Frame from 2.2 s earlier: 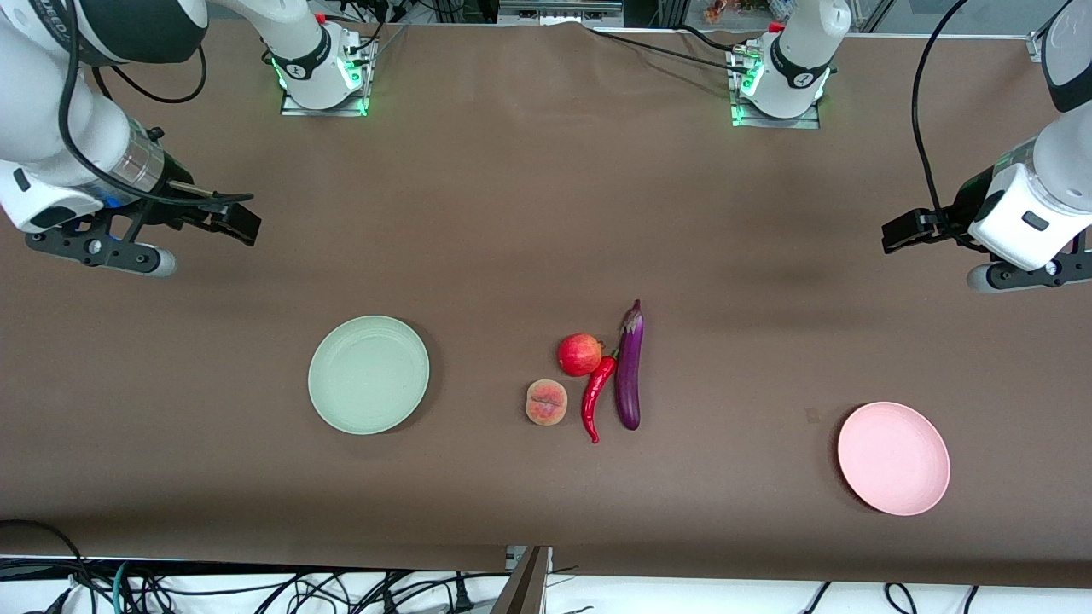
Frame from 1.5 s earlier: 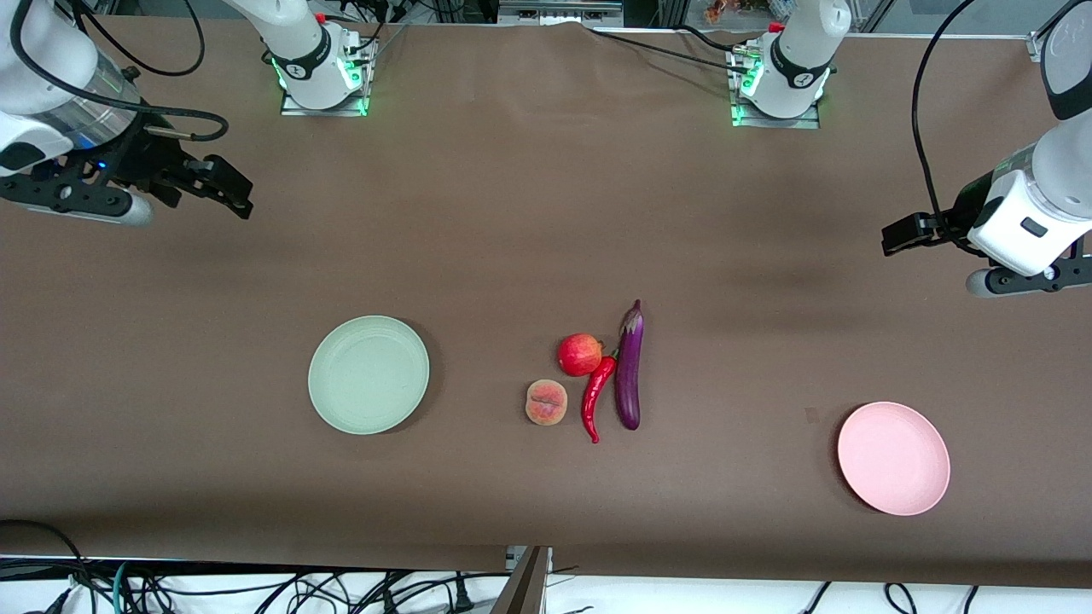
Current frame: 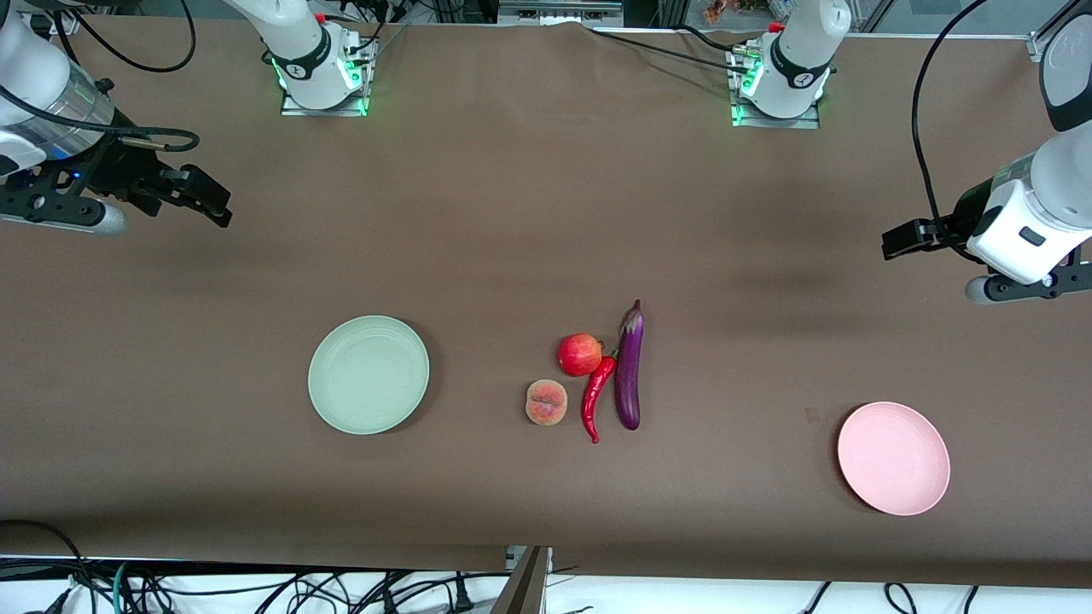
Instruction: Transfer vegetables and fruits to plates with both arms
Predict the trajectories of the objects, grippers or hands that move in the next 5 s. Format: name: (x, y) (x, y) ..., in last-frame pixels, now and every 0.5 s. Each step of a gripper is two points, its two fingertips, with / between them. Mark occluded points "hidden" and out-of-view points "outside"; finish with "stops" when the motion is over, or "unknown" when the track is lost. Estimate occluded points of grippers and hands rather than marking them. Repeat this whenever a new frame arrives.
purple eggplant: (630, 367) (630, 367) (630, 367) (630, 367) (630, 367) (630, 367) (630, 367) (631, 367) (641, 371) (703, 392) (820, 417)
robot's left gripper: (886, 252)/(952, 243) (885, 252)/(950, 243) (882, 256)/(948, 248) (849, 259)/(914, 255) (762, 300)/(819, 301) (646, 356)/(695, 356) (614, 367)/(659, 368) (617, 379)/(661, 378) (618, 383)/(648, 382) (672, 409)/(692, 408) (823, 437)/(845, 439)
robot's right gripper: (159, 212)/(224, 222) (161, 216)/(226, 224) (156, 219)/(222, 225) (156, 219)/(222, 225) (156, 219)/(222, 225) (151, 227)/(217, 234) (148, 261)/(210, 271) (188, 273)/(248, 280) (243, 272)/(303, 274) (348, 307)/(399, 322) (503, 331)/(538, 359)

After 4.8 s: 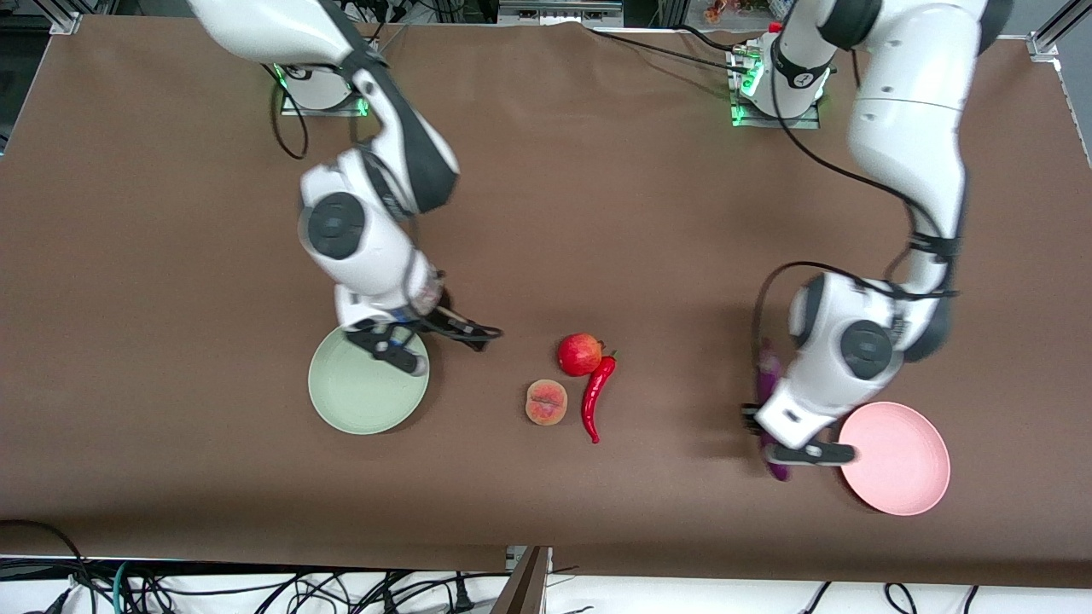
purple eggplant: (771, 413) (871, 421) (887, 433) (875, 438) stops
red pomegranate: (580, 355) (580, 355) (580, 355) (577, 355) (540, 376) (440, 370) (380, 373) stops
red chili pepper: (594, 396) (594, 396) (594, 396) (594, 396) (594, 396) (594, 396) (594, 396) (594, 396) (595, 398) (655, 417) (770, 450)
yellow-pink peach: (546, 403) (546, 403) (546, 403) (546, 403) (526, 419) (524, 418) (517, 414) (517, 415) (515, 416) stops
robot's left gripper: (752, 429)/(772, 429) (857, 440)/(878, 441) (872, 449)/(893, 450) (873, 461)/(919, 463) (858, 447)/(910, 450) (786, 424)/(840, 424) (642, 399)/(691, 398) (588, 380)/(632, 382) (586, 378)/(630, 382) (609, 391)/(626, 392) (746, 433)/(761, 435)
robot's right gripper: (433, 324)/(476, 346) (541, 328)/(572, 358) (560, 332)/(588, 361) (563, 343)/(589, 369) (528, 367)/(552, 393) (418, 366)/(454, 387) (352, 370)/(391, 386) (377, 372)/(420, 393) (482, 389)/(517, 415) (497, 396)/(530, 420) (498, 407)/(527, 426)

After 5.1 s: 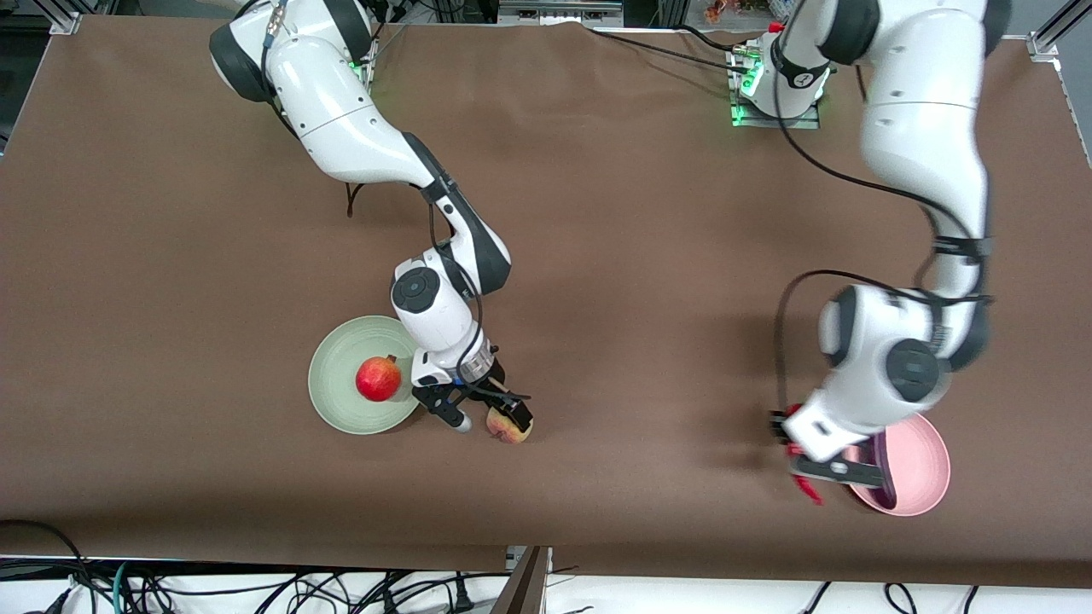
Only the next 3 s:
red chili pepper: (798, 459) (883, 457) (902, 452) stops
yellow-pink peach: (508, 421) (440, 396) (325, 366) (325, 366) (347, 343) (341, 349) (328, 363)
robot's left gripper: (788, 439)/(803, 442) (869, 439)/(884, 441) (886, 435)/(900, 437) (895, 442)/(912, 446) (889, 436)/(936, 448) (919, 397)/(974, 405) (952, 318)/(1027, 320)
robot's right gripper: (494, 408)/(522, 428) (420, 388)/(457, 406) (299, 361)/(340, 369) (293, 356)/(332, 366) (290, 358)/(335, 369) (227, 326)/(282, 335) (141, 217)/(208, 217)

